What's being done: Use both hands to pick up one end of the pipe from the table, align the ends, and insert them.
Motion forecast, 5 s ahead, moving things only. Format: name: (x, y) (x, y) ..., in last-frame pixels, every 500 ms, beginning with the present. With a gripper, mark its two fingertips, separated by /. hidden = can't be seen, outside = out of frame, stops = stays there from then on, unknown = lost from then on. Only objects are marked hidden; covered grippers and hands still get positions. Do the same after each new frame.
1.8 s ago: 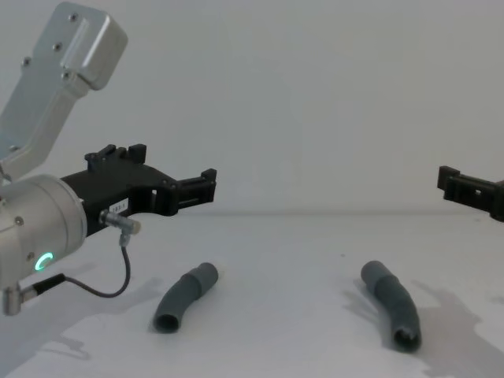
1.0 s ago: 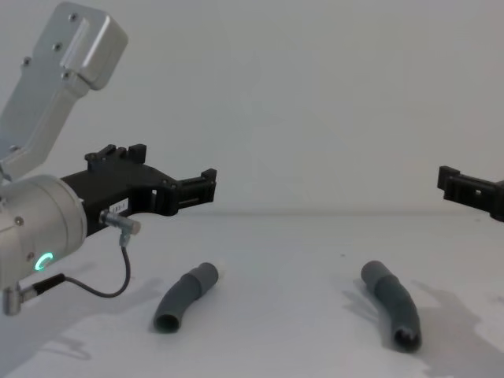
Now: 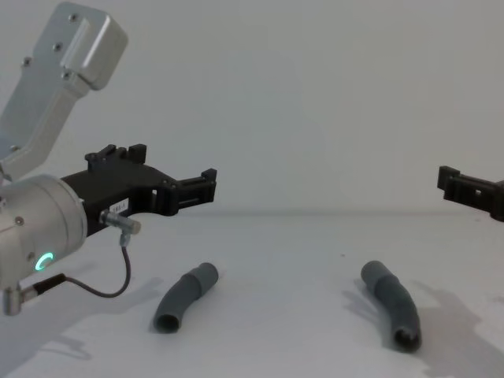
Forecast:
robot's left gripper: (145, 150)/(210, 176) (149, 163)/(216, 184) (139, 210)/(210, 229) (139, 239)/(210, 263) (140, 242)/(209, 263) (139, 245)/(207, 257) (151, 247)/(215, 260) (157, 252)/(218, 270) (159, 263)/(219, 283) (176, 278)/(224, 295) (188, 285)/(221, 297)

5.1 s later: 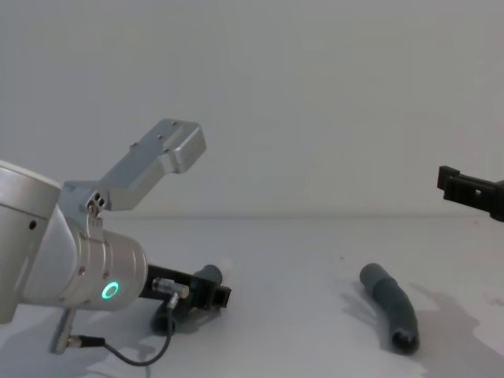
gray hose with white connector: (189, 295) (186, 294) (183, 292) (187, 288) (198, 250) (213, 206) (223, 195) (212, 201) (182, 216) (160, 232) (158, 239)
robot's left gripper: (189, 286)/(220, 297) (187, 284)/(213, 293) (185, 283)/(206, 290) (187, 277)/(208, 284) (197, 238)/(218, 244) (217, 195)/(236, 203) (232, 186)/(248, 194) (229, 195)/(239, 205) (206, 211)/(209, 222) (187, 227)/(184, 238) (185, 234)/(182, 245)
robot's right gripper: (441, 173)/outside (441, 173)/outside (441, 173)/outside (441, 173)/outside (441, 173)/outside (441, 173)/outside (441, 173)/outside (441, 173)/outside (428, 184)/(500, 173) (402, 220)/(474, 205) (384, 245)/(451, 223)

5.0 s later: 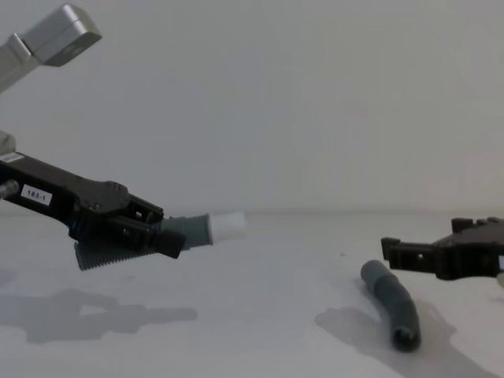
gray hose with white connector: (158, 239) (164, 252) (170, 263) (172, 268) (172, 267) (172, 265) stops
gray corrugated hose: (395, 301) (395, 301) (395, 301) (395, 301) (395, 301) (395, 301) (395, 301) (395, 304) (399, 304) (384, 269) (367, 236)
robot's left gripper: (185, 234)/(182, 245) (190, 247)/(187, 258) (196, 257)/(195, 268) (196, 262)/(195, 273) (196, 261)/(195, 271) (196, 259)/(195, 269) stops
robot's right gripper: (384, 245)/(451, 223) (378, 272)/(438, 244) (377, 278)/(436, 254) (370, 281)/(428, 258) (369, 292)/(427, 266) (363, 298)/(419, 270) (358, 302)/(410, 276) (373, 305)/(401, 292) (384, 302)/(398, 296) (369, 269)/(382, 262) (350, 234)/(360, 224)

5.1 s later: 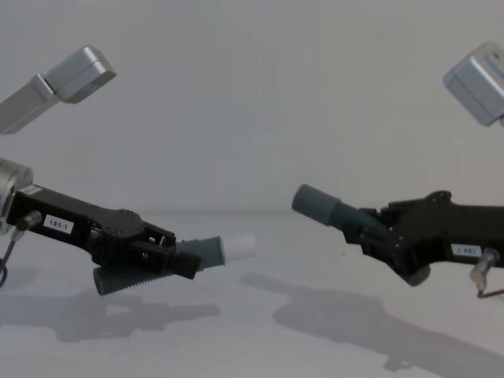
gray hose with white connector: (173, 263) (172, 264) (162, 270) (157, 273) stops
gray corrugated hose: (364, 229) (347, 209) (350, 206) (371, 220) (400, 247) (407, 257) (394, 259) (372, 263) (349, 267) (340, 266) (333, 267)
robot's left gripper: (197, 257)/(196, 267) (197, 258)/(195, 268) (189, 266)/(184, 276) (184, 271)/(178, 281) stops
robot's right gripper: (346, 229)/(356, 218) (334, 211)/(341, 198) (336, 208)/(339, 192) (364, 223)/(361, 202) (404, 261)/(396, 237) (400, 265)/(393, 242) (389, 266)/(384, 244) (364, 271)/(361, 250) (339, 276)/(336, 255) (330, 274)/(329, 254) (323, 273)/(322, 253)

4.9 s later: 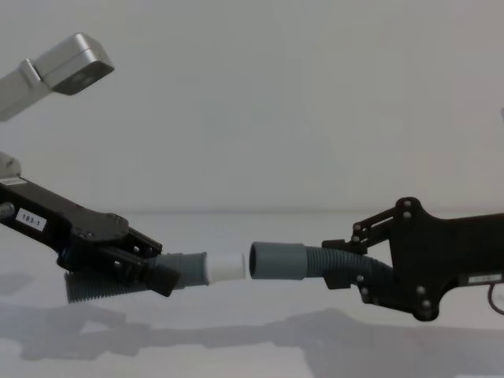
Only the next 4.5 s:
gray corrugated hose: (333, 265) (335, 273) (335, 278) (332, 277) (328, 276) (321, 273) (314, 269) (313, 266) (313, 268) (312, 277)
robot's right gripper: (324, 274)/(323, 253) (324, 280)/(322, 259) (327, 287)/(325, 267) (323, 286)/(322, 266) (318, 285)/(317, 265) (310, 283)/(309, 263) (303, 277)/(303, 258) (303, 275)/(302, 255) (304, 274)/(303, 254) (305, 288)/(302, 268)

